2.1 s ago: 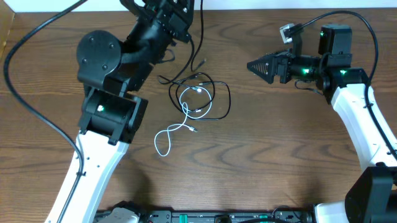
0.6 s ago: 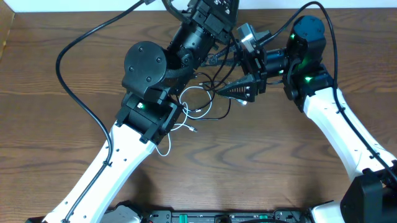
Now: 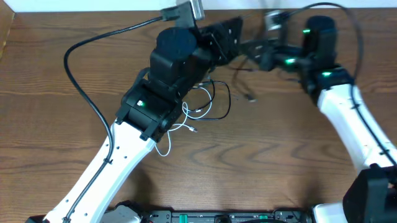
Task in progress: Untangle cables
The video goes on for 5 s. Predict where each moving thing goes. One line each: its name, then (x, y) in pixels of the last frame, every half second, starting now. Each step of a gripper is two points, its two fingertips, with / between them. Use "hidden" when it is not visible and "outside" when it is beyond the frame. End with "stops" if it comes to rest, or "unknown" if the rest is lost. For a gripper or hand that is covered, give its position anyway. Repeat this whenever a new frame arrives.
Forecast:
thick black USB cable: (242, 71) (301, 57) (361, 43) (357, 43) stops
white USB cable: (184, 119) (184, 119) (184, 119) (184, 119) (184, 119) (184, 119) (184, 119) (184, 119) (184, 118) (190, 100) (197, 77)
robot's left gripper: (220, 23)/(240, 18) (179, 53)/(203, 52) (178, 56)/(203, 55) (163, 66)/(188, 74) (165, 67)/(193, 77) (165, 67)/(193, 77) (165, 67)/(193, 77) (163, 82)/(191, 87) (184, 114)/(193, 115) (200, 22)/(201, 22) (215, 29)/(216, 29)
robot's right gripper: (241, 47)/(241, 47) outside (360, 26)/(382, 46) (303, 38)/(330, 48) (303, 41)/(330, 50) (303, 43)/(330, 51) (302, 44)/(329, 52) (293, 52)/(319, 59) (292, 52)/(319, 59) (284, 48)/(307, 56) (248, 42)/(251, 31)

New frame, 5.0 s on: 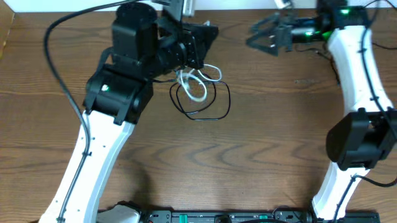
white USB cable: (197, 77) (237, 62) (355, 83) (373, 77) stops
thin black cable: (200, 97) (200, 97) (200, 97) (200, 97) (207, 99) (220, 101) (217, 87) (214, 73) (222, 61) (276, 54) (351, 104)
robot's left gripper: (215, 29)/(216, 29) (225, 34)/(234, 38) (184, 48)/(206, 48) (181, 63)/(203, 64) (210, 101)/(227, 107) (238, 107)/(242, 108) (230, 62)/(231, 62) (203, 9)/(204, 8) (205, 7)/(205, 6) (199, 37)/(207, 34) (190, 44)/(199, 42)
robot's right gripper: (248, 42)/(251, 31) (215, 31)/(215, 31) outside outside (353, 29)/(380, 45) (351, 34)/(378, 49) (276, 31)/(297, 36) (229, 35)/(241, 29) (202, 34)/(203, 31) outside outside

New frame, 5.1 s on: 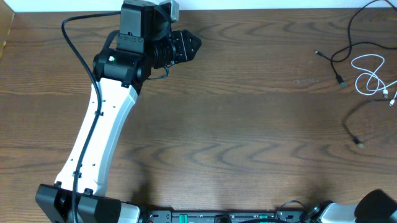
thin black cable: (367, 116) (382, 109) (392, 103) hidden hidden (392, 103) stops
robot's left gripper: (190, 44)/(200, 42) (184, 44)/(200, 42) (178, 50)/(205, 45) (178, 50)/(206, 45) (178, 49)/(205, 45) (178, 50)/(206, 45) (178, 50)/(206, 45) (135, 75)/(167, 78) (122, 114)/(154, 120) (121, 124)/(153, 128) (121, 124)/(153, 128)
robot's right gripper: outside outside (324, 65)/(358, 74) (333, 104)/(377, 104) (302, 118)/(340, 111) (295, 127)/(330, 121) stops

